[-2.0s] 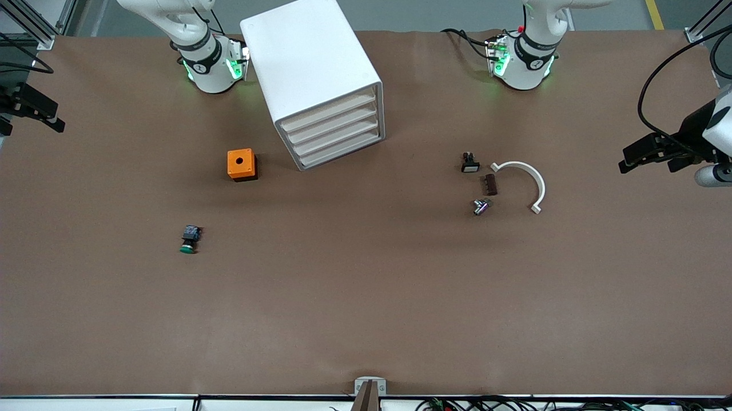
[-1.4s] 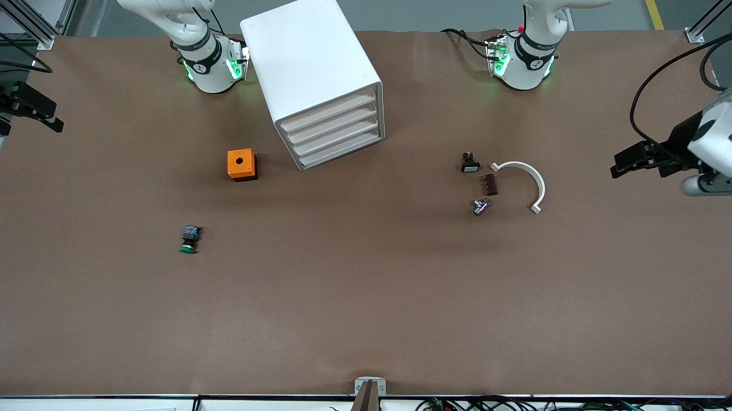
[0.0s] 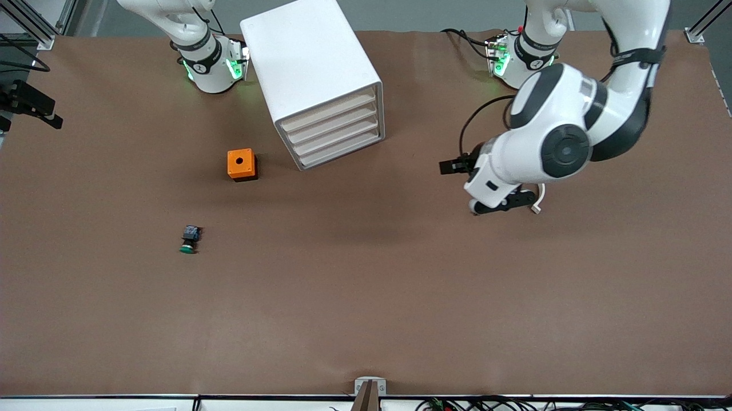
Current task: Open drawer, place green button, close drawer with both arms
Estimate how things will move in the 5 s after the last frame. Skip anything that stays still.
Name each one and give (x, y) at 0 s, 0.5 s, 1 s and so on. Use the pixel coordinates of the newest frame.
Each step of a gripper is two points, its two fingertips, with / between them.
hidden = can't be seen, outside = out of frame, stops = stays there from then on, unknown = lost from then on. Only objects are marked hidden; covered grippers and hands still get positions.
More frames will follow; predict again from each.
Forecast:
white drawer: (326, 121) (326, 121) (326, 121) (326, 121) (326, 121) (326, 121) (326, 121) (326, 122) (327, 123) (330, 128) (338, 142)
robot's left gripper: (445, 167)/(481, 160) (415, 174)/(444, 157) (399, 186)/(420, 162) (380, 188)/(390, 160) (371, 182)/(374, 157) (359, 162)/(361, 141) (356, 142)/(355, 128) (355, 128)/(354, 118) (355, 121)/(355, 120) (361, 134)/(361, 133) (375, 160)/(375, 158)
robot's right gripper: (11, 127)/(59, 125) (12, 127)/(59, 126) (15, 131)/(62, 131) (42, 166)/(84, 166) (64, 193)/(105, 192) (123, 221)/(158, 222) (155, 223)/(185, 226) (168, 230)/(196, 233) (180, 231)/(207, 235) (178, 231)/(205, 236) (184, 233)/(200, 236)

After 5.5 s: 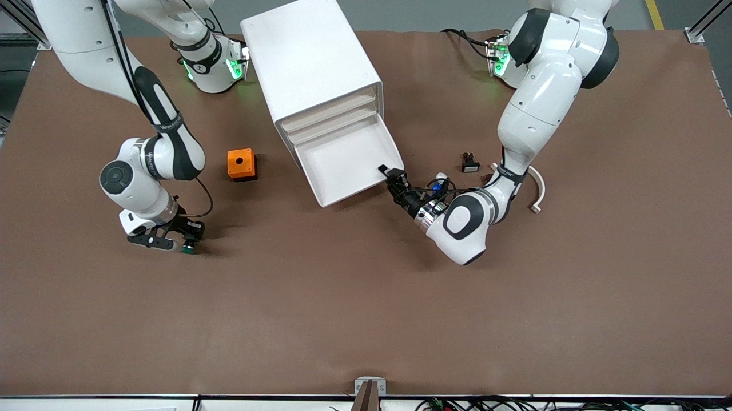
green push button: (190, 239) (194, 227) (250, 195) (300, 168) (330, 161) (343, 154) (348, 152) stops
robot's left gripper: (380, 169)/(380, 166) (383, 181)/(384, 166) (399, 192)/(410, 168) (414, 192)/(435, 166) (424, 213)/(449, 190) (416, 224)/(442, 204) (412, 238)/(438, 219) (408, 236)/(436, 220) (398, 230)/(425, 214) (382, 222)/(409, 206) (368, 218)/(396, 204)
robot's right gripper: (187, 233)/(199, 236) (191, 217)/(204, 221) (250, 177)/(263, 184) (301, 158)/(313, 165) (331, 154)/(342, 161) (343, 146)/(354, 153) (349, 144)/(359, 151) (346, 142)/(368, 156) (335, 151)/(361, 168) (294, 162)/(325, 179) (192, 169)/(230, 180)

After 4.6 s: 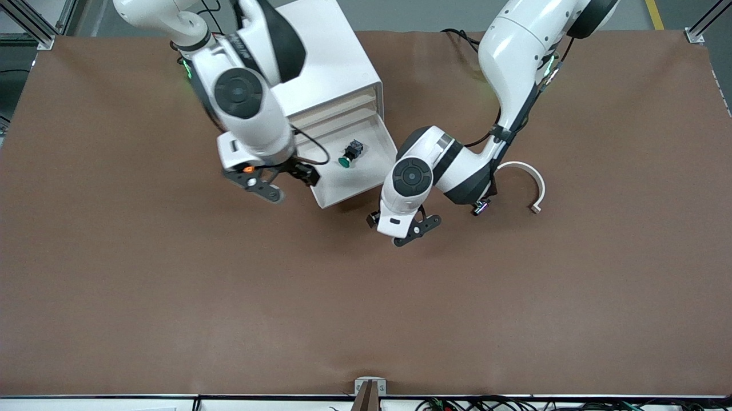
green push button: (351, 153) (351, 153) (351, 153) (347, 146) (340, 132) hidden hidden hidden hidden hidden hidden
white drawer: (345, 156) (345, 156) (345, 156) (342, 150) (334, 134) (330, 128) (328, 124) stops
robot's left gripper: (377, 221)/(405, 206) (365, 216)/(393, 203) (356, 204)/(384, 193) (350, 194)/(377, 183) (339, 178)/(365, 165) (331, 166)/(356, 152) (328, 158)/(352, 143) (326, 156)/(350, 141) (337, 179)/(361, 163) (365, 191)/(394, 177) (422, 198)/(456, 186)
robot's right gripper: (274, 165)/(307, 181) (159, 167)/(199, 175) (59, 165)/(105, 164) (44, 164)/(91, 164) (25, 152)/(75, 153) (32, 130)/(77, 130) (22, 137)/(69, 137) (10, 145)/(59, 146) (3, 145)/(53, 146) (9, 137)/(58, 137) (15, 131)/(63, 130)

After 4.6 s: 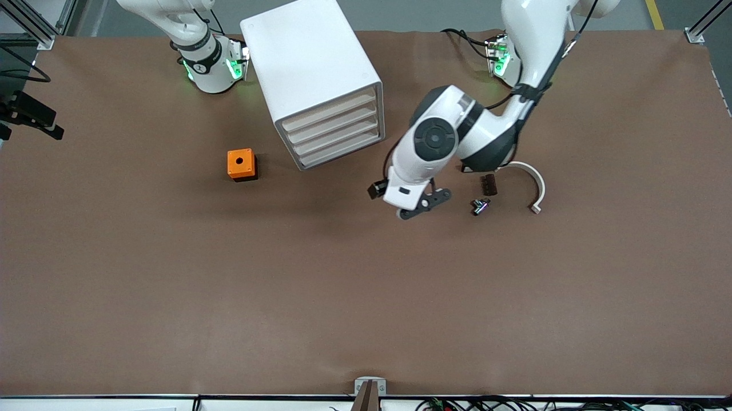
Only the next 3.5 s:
robot's left gripper: (377, 193)/(407, 179) (444, 198)/(479, 186) (515, 196)/(551, 184) (570, 176)/(608, 167) (619, 155)/(660, 152) (629, 139)/(672, 136) (637, 136)/(685, 134) (634, 135)/(682, 133)

